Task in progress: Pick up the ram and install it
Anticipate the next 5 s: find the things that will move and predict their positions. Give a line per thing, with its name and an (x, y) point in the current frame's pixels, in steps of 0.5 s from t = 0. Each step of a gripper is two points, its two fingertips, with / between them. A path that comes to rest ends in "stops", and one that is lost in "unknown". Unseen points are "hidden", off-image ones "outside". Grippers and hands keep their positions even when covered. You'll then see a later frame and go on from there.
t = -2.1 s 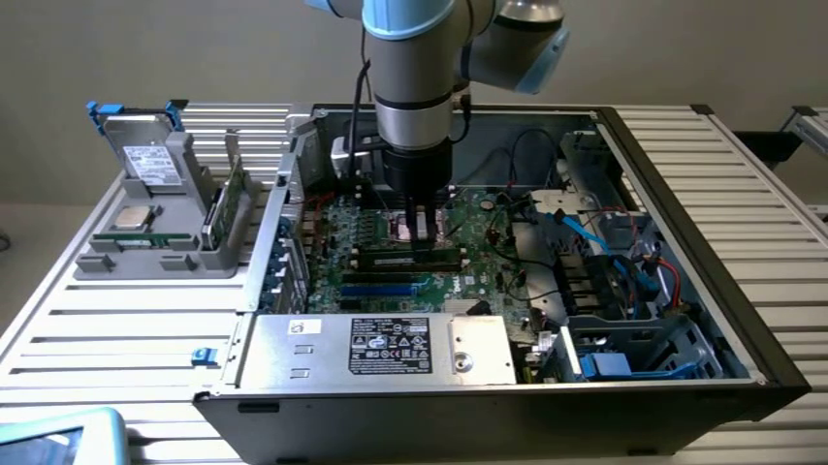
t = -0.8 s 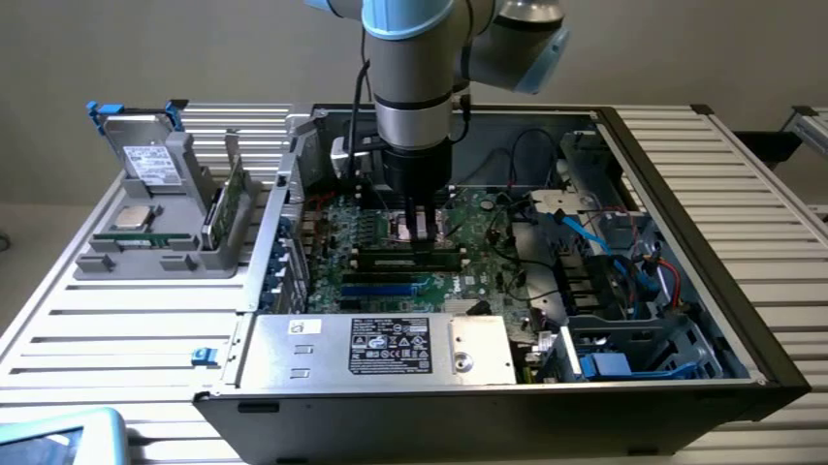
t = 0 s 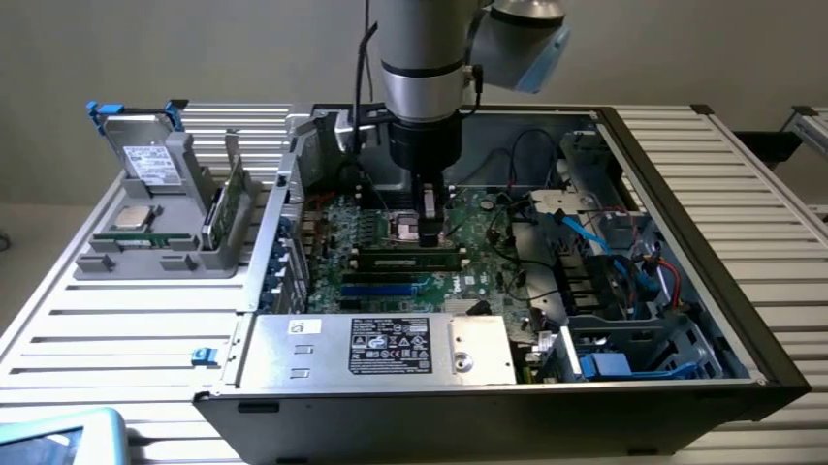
gripper: (428, 238)/(429, 245) (427, 236)/(428, 243) (427, 236)/(428, 243) (427, 237)/(427, 242) (431, 241)/(432, 241) (441, 244)/(442, 245) stops

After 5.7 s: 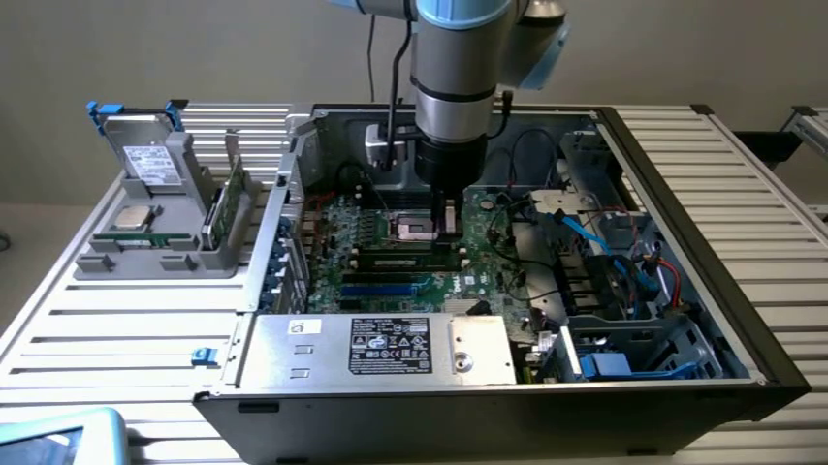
gripper: (441, 251)/(441, 251) (440, 252)/(441, 252) (440, 253)/(440, 254) (440, 253)/(440, 253) (434, 249)/(434, 249) (417, 249)/(417, 249) (405, 249)/(405, 250) (403, 252)/(403, 253) (402, 254)/(402, 254) (402, 255)/(402, 255) (406, 246)/(406, 247)

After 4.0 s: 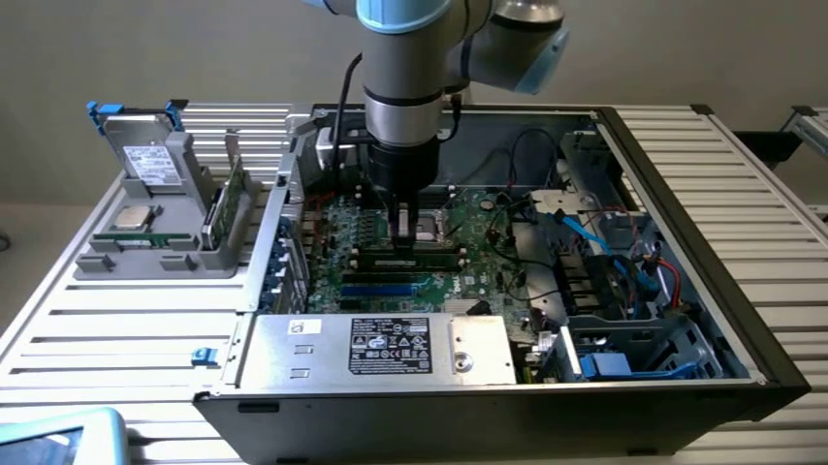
gripper: (402, 254)/(402, 254) (402, 255)/(402, 255) (406, 246)/(406, 247) (419, 244)/(419, 244) stops

